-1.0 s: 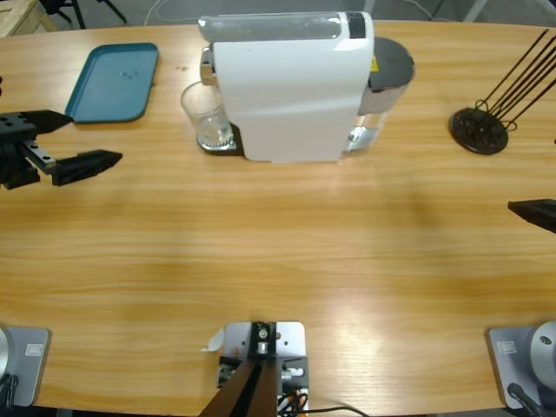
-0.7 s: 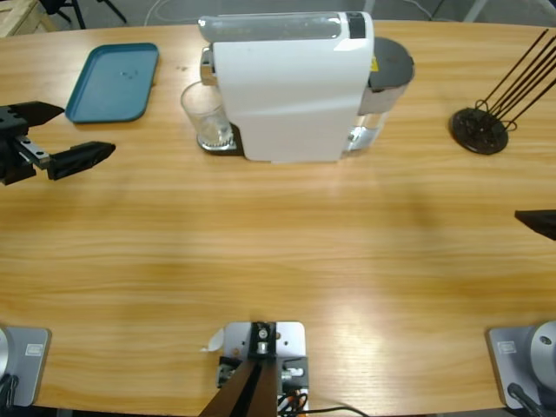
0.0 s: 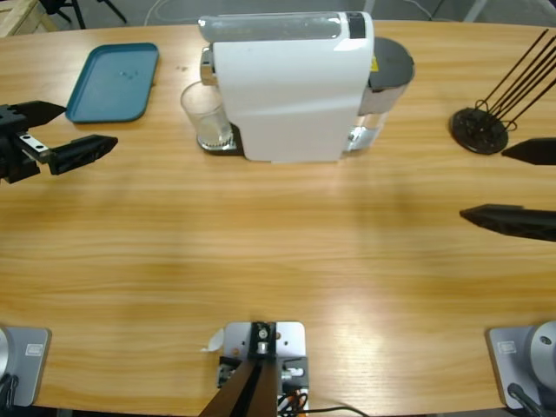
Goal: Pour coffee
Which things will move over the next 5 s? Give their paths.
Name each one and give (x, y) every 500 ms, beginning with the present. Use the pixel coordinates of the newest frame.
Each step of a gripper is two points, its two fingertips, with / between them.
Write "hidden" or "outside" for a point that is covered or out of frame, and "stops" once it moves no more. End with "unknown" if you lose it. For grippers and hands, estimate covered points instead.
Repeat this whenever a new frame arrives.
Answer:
robot's left gripper: (41, 107)/(91, 140) (45, 107)/(95, 141) (48, 108)/(98, 141) (50, 108)/(100, 141) (56, 113)/(105, 147) (78, 121)/(120, 155) (117, 99)/(158, 136) (155, 87)/(187, 116) (171, 91)/(201, 115) (189, 93)/(213, 113) (201, 99)/(210, 107)
robot's right gripper: (492, 210)/(528, 154) (486, 210)/(522, 155) (486, 209)/(522, 153) (484, 209)/(520, 153) (483, 209)/(520, 153) (477, 207)/(514, 153) (485, 198)/(525, 144) stops

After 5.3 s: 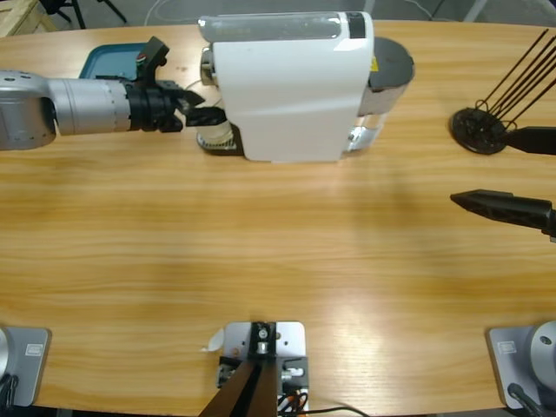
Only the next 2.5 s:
clear glass cup: (208, 112) (127, 93) (96, 83) (96, 89) (101, 90) (101, 90)
robot's left gripper: (201, 102)/(210, 109) (112, 81)/(124, 86) (76, 73)/(92, 73) (68, 86)/(104, 85) (42, 71)/(82, 74) (82, 131)/(120, 174)

